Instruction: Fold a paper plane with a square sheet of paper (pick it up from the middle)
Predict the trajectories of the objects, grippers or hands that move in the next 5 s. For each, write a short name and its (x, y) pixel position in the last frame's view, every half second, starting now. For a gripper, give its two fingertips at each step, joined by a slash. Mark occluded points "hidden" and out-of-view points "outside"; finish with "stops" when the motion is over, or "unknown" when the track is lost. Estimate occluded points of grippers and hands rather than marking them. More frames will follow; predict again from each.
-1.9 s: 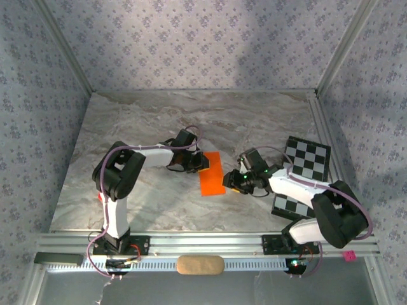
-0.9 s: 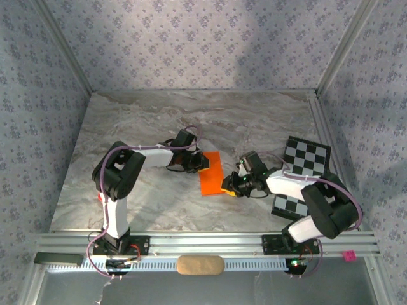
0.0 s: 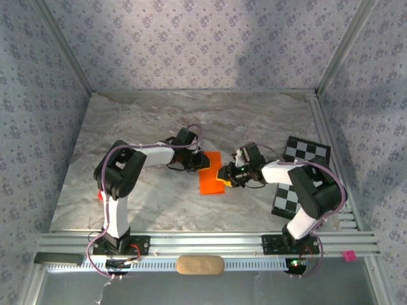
robot's left gripper: (206, 168)/(209, 167) (207, 168)/(210, 167) (202, 164)/(210, 164) (196, 167)/(204, 168) (208, 174)/(214, 180) (211, 184)/(218, 194) (213, 183)/(220, 192) (216, 185)/(218, 189) (217, 187)/(217, 187) (216, 183)/(216, 184) (220, 185)/(220, 185)
robot's right gripper: (216, 178)/(221, 181) (218, 179)/(219, 180) (220, 176)/(220, 177) (216, 173)/(218, 175) (217, 171)/(217, 172) (217, 172)/(218, 172) (218, 171)/(218, 172) (218, 172)/(219, 172) (219, 172)/(219, 172) (218, 170)/(222, 173) (234, 167)/(240, 170)

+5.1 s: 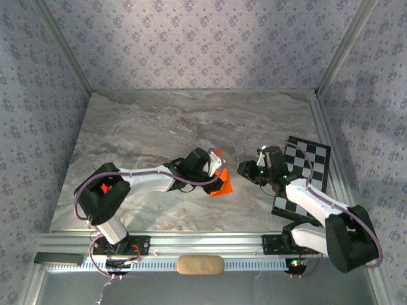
robot's left gripper: (223, 185)/(223, 185) (228, 184)/(229, 184) (228, 183)/(228, 184) (220, 181)/(220, 181) (214, 180)/(214, 180) (213, 178)/(213, 178) stops
robot's right gripper: (238, 169)/(242, 172) (236, 182)/(236, 182) (230, 186)/(230, 186) stops

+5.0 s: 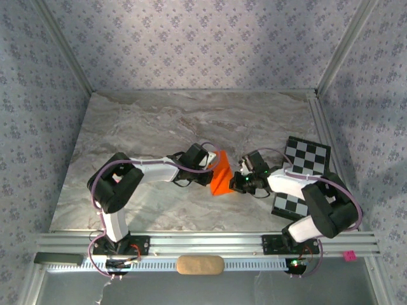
robot's right gripper: (230, 187)/(230, 187) (222, 178)/(222, 178) (215, 178)/(215, 178) (215, 180)/(215, 180) (217, 181)/(217, 181) (221, 176)/(222, 176) (224, 174)/(225, 174) (229, 173)/(229, 173) (233, 168)/(233, 168) (223, 176)/(223, 176) (223, 178)/(224, 178)

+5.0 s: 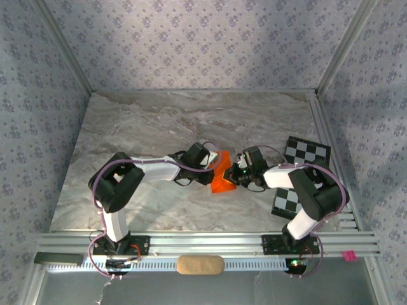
robot's left gripper: (210, 177)/(212, 178) (212, 169)/(214, 170) (226, 181)/(226, 181) (223, 185)/(223, 185) (220, 187)/(221, 187) (218, 190)/(218, 190) (215, 191)/(216, 191) (208, 196)/(209, 196) (221, 182)/(222, 182) (218, 186)/(219, 186) (217, 187)/(217, 187)

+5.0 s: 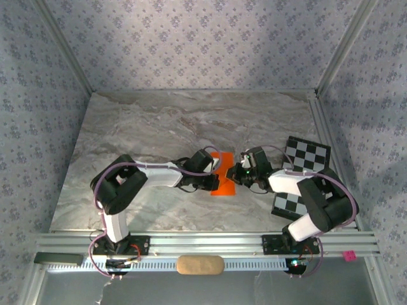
robot's left gripper: (217, 187)/(217, 187) (216, 187)/(217, 187) (216, 187)/(216, 187) (216, 187)/(216, 187) (213, 187)/(214, 187) (210, 187)/(211, 187) (218, 182)/(219, 182) (219, 185)/(220, 185) (213, 189)/(214, 189) (207, 195)/(207, 195) (208, 183)/(209, 184)

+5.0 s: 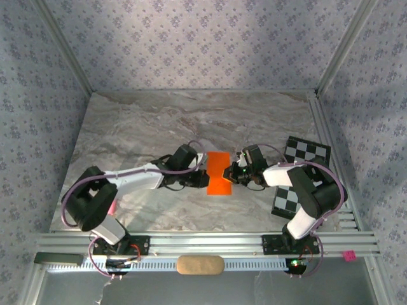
robot's left gripper: (208, 183)/(209, 183) (212, 185)/(212, 185) (212, 185)/(212, 185) (212, 185)/(212, 185) (212, 185)/(212, 185) (211, 185)/(211, 185) (217, 169)/(218, 169) (211, 177)/(212, 177) stops
robot's right gripper: (223, 176)/(223, 176) (224, 176)/(224, 176) (218, 183)/(218, 183) (228, 173)/(228, 174) (224, 172)/(224, 172) (234, 171)/(234, 171) (229, 183)/(233, 185) (227, 191)/(231, 193) (226, 192)/(230, 194) (223, 189)/(228, 191) (221, 180)/(227, 184)

